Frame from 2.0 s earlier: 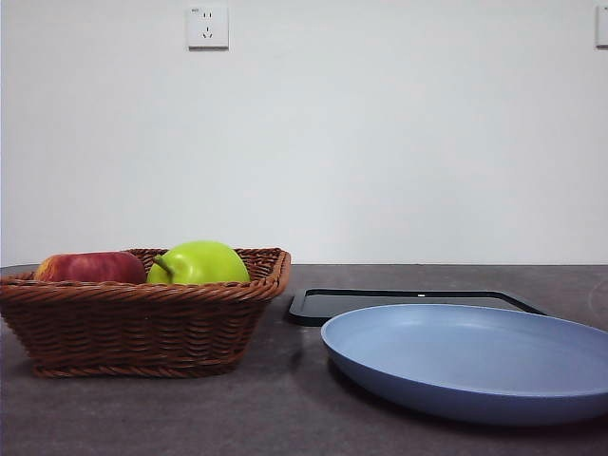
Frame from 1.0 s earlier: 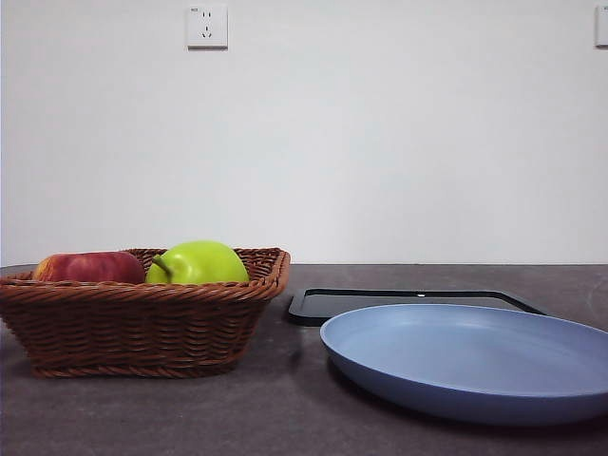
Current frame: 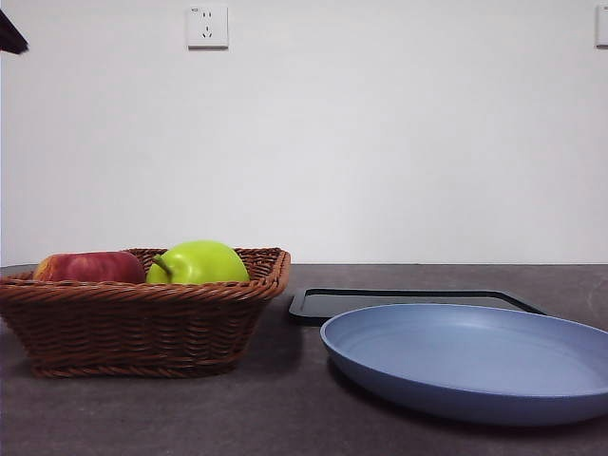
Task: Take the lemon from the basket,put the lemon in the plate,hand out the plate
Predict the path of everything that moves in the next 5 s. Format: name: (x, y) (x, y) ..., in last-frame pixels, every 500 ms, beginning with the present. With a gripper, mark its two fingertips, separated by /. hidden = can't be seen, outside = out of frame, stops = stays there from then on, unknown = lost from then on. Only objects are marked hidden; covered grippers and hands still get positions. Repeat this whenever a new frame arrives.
blue plate: (483, 363) (483, 363) (483, 363) (486, 357) (496, 282) (502, 237) (501, 236) (485, 216) (451, 230) (447, 235) (447, 236)
yellow lemon: hidden hidden hidden hidden hidden hidden hidden (183, 130) (346, 73) (417, 141) (432, 178)
left gripper: (0, 91)/(26, 49) (34, 93)/(67, 51) (49, 94)/(87, 48) (49, 96)/(89, 47) (72, 106)/(118, 62) (150, 185)/(204, 165) (160, 268)/(217, 257) (160, 160)/(215, 158) (313, 96)/(394, 76) (376, 159)/(472, 151) (387, 194)/(488, 195)
right gripper: outside (591, 267)/(606, 281) (593, 320)/(606, 336) (601, 338)/(606, 355) (606, 257)/(606, 274) (606, 211)/(606, 228) (606, 211)/(606, 228) (606, 204)/(606, 222) (582, 222)/(597, 239) (581, 226)/(598, 243) (581, 226)/(599, 243)

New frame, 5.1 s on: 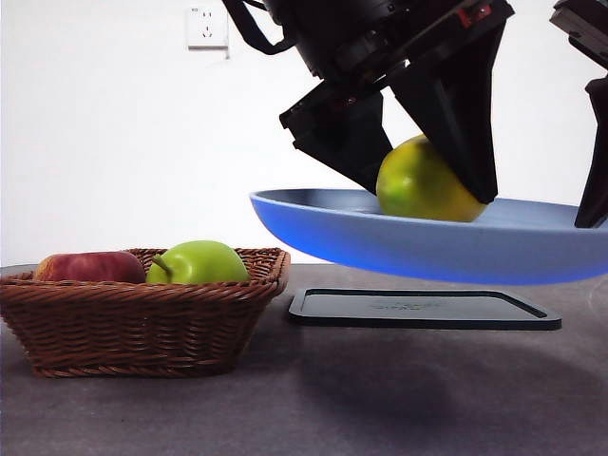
blue plate: (447, 237) (443, 250) (443, 269) (406, 286) (403, 295) stops
yellow lemon: (433, 181) (452, 203) (449, 243) (413, 268) (411, 276) stops
left gripper: (388, 198)/(489, 199) (394, 191)/(485, 168) outside outside outside outside outside outside outside outside outside
right gripper: (581, 226)/(599, 243) (582, 235)/(598, 251) (549, 260)/(562, 267) (484, 279)/(498, 284) (479, 243)/(506, 258) (503, 121)/(519, 126) outside outside outside outside outside

